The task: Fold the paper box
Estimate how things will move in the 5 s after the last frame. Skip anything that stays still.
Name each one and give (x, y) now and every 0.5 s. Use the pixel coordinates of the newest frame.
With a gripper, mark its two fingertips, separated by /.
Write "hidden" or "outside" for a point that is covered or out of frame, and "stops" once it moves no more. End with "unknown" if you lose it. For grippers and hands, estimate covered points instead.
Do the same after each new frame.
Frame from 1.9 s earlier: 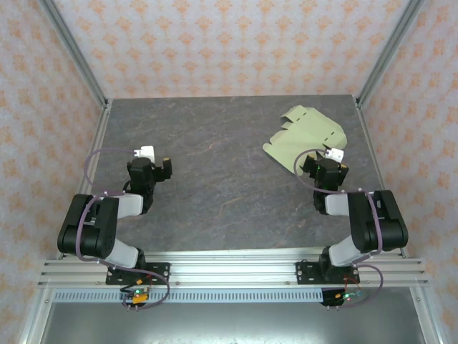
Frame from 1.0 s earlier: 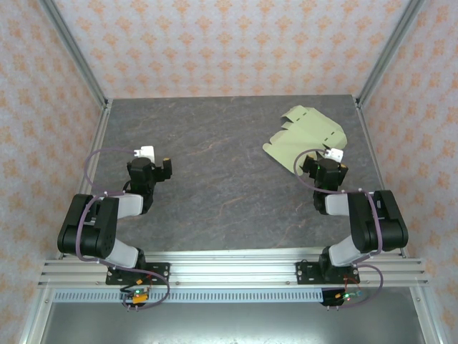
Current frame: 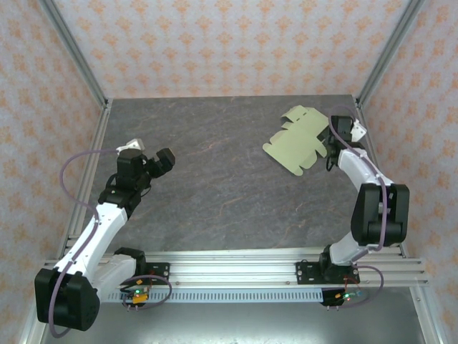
light green paper box: (306, 138) (305, 139) (304, 139) (303, 140) (293, 140) (282, 140) (275, 139) (268, 138) (264, 137) (271, 133) (285, 107)
robot's left gripper: (147, 164)/(168, 153) (148, 171)/(170, 159) (150, 173)/(172, 162) (153, 174)/(174, 163) (157, 174)/(178, 163) (160, 175)/(180, 164) (162, 176)/(182, 165) (164, 177)/(185, 167) (166, 178)/(187, 168) (166, 177)/(186, 166) (161, 168)/(182, 157)
robot's right gripper: (329, 136)/(348, 153) (323, 137)/(329, 156) (329, 107)/(347, 120) (321, 125)/(341, 134) (302, 146)/(317, 158) (302, 150)/(315, 161) (300, 150)/(311, 157) (291, 151)/(298, 155) (287, 153)/(288, 155) (287, 150)/(287, 150) (289, 133)/(289, 133)

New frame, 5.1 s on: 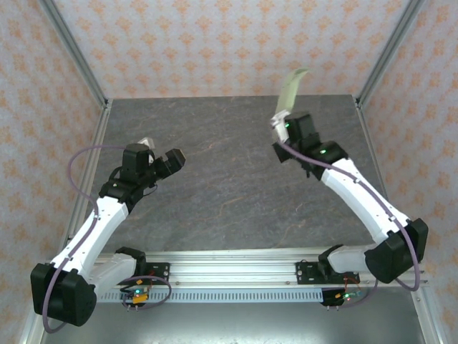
light green paper box: (288, 100) (263, 156) (262, 157) (262, 157) (262, 157) (252, 167) (245, 171) (244, 169) (243, 167) (244, 166) (240, 163)
robot's left gripper: (160, 168)/(180, 156) (155, 172)/(175, 160) (177, 170)/(198, 162) (215, 154)/(229, 153) (226, 160)/(230, 160) (214, 179)/(215, 179) (212, 183)/(213, 183) (211, 184)/(211, 184) (215, 184)/(215, 184) (215, 183)/(215, 183) (204, 188)/(214, 177)
robot's right gripper: (284, 139)/(284, 139) (281, 175)/(283, 169) (281, 162)/(310, 155) (291, 170)/(316, 180) (285, 174)/(309, 184) (253, 183)/(275, 183) (238, 189)/(260, 185) (250, 189)/(261, 207) (251, 184)/(253, 199) (253, 187)/(255, 197) (253, 183)/(253, 184)

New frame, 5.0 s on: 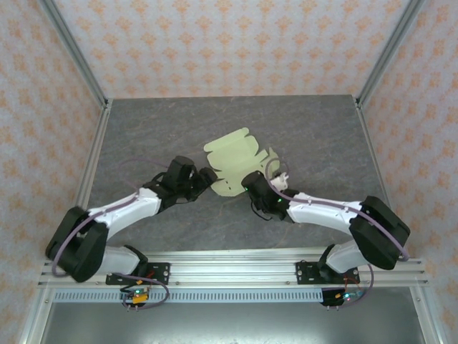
light green paper box: (240, 163) (222, 178) (248, 199) (256, 208) (256, 209) (256, 204) (259, 198) (262, 192) (260, 192) (258, 194) (257, 197)
robot's left gripper: (204, 188)/(215, 177) (158, 158)/(181, 149) (184, 165)/(204, 168) (205, 180)/(223, 192) (224, 183)/(230, 187) (226, 183)/(226, 183) (223, 179)/(223, 179) (225, 178)/(226, 178) (224, 178)/(225, 178) (223, 182)/(223, 182) (223, 183)/(223, 183)
robot's right gripper: (253, 183)/(253, 184) (256, 173)/(256, 173) (259, 168)/(259, 168) (259, 173)/(259, 173) (257, 175)/(257, 175) (257, 175)/(262, 163) (231, 192)/(243, 179) (229, 198)/(246, 191) (238, 192)/(253, 187) (246, 167)/(261, 180) (248, 157)/(252, 177)

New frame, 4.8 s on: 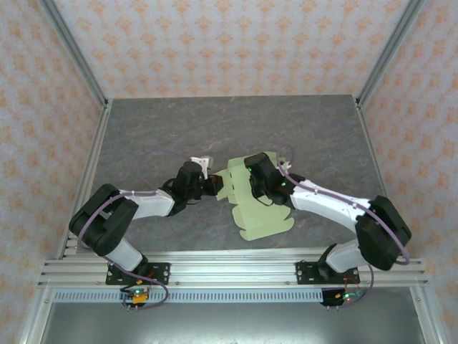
light green paper box: (258, 194) (256, 201) (254, 192) (253, 182) (254, 181) (256, 185) (259, 190) (258, 195) (253, 201) (249, 205) (248, 206)
robot's left gripper: (223, 180)/(223, 180) (224, 184)/(224, 184) (215, 181)/(221, 182) (193, 185)/(209, 189) (199, 185)/(214, 193) (216, 188)/(228, 197) (220, 189)/(232, 197) (225, 186)/(236, 192) (223, 184)/(229, 186) (224, 182)/(227, 183) (233, 179)/(236, 180)
robot's right gripper: (250, 162)/(255, 182) (240, 155)/(244, 172) (241, 165)/(242, 165) (235, 158)/(235, 158) (230, 165)/(230, 166) (232, 167)/(232, 168) (242, 170)/(242, 170) (239, 174)/(239, 174) (240, 175)/(240, 178) (248, 177)/(253, 186) (262, 158)/(282, 164)

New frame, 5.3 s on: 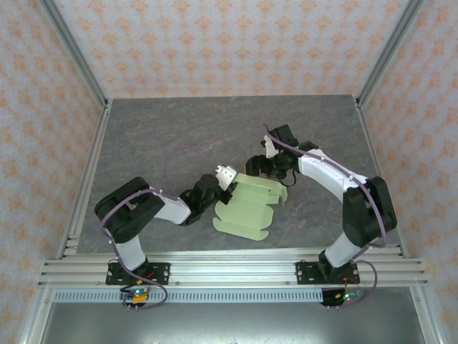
light green paper box: (248, 206) (247, 206) (245, 205) (239, 202) (240, 201) (240, 200) (238, 199) (238, 197) (238, 196) (237, 196) (232, 195)
robot's left gripper: (233, 178)/(235, 179) (231, 177)/(236, 181) (225, 182)/(229, 184) (226, 178)/(227, 179) (226, 176)/(227, 177) (222, 172)/(231, 177) (220, 170)/(227, 175) (229, 170)/(230, 170) (230, 169)/(231, 170) (226, 170)/(227, 170) (218, 169)/(219, 170)
robot's right gripper: (249, 172)/(265, 173) (241, 178)/(254, 179) (240, 177)/(252, 178) (238, 176)/(250, 178) (238, 174)/(251, 177) (238, 174)/(250, 177) (237, 173)/(249, 176) (238, 172)/(250, 176) (238, 172)/(251, 176) (257, 174)/(275, 173) (271, 185)/(289, 177)

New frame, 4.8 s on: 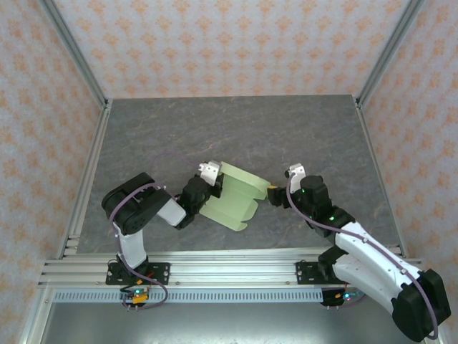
light green paper box: (233, 196) (229, 195) (225, 194) (223, 194) (221, 192) (222, 191) (224, 191) (230, 188) (231, 186) (227, 195) (226, 201)
robot's left gripper: (219, 170)/(221, 170) (211, 167)/(212, 168) (213, 169)/(213, 169) (215, 168)/(216, 169) (214, 168)/(215, 168) (211, 168)/(212, 168) (207, 171)/(208, 171) (205, 174)/(210, 174) (204, 175)/(215, 176) (171, 167)/(194, 162) (192, 176)/(207, 174)
robot's right gripper: (270, 187)/(288, 180) (270, 186)/(285, 177) (260, 189)/(268, 181) (252, 190)/(259, 182) (248, 184)/(253, 178) (240, 187)/(247, 181) (240, 180)/(247, 175) (246, 165)/(248, 165) (250, 164)/(252, 164) (235, 174)/(237, 172) (230, 178)/(235, 174)

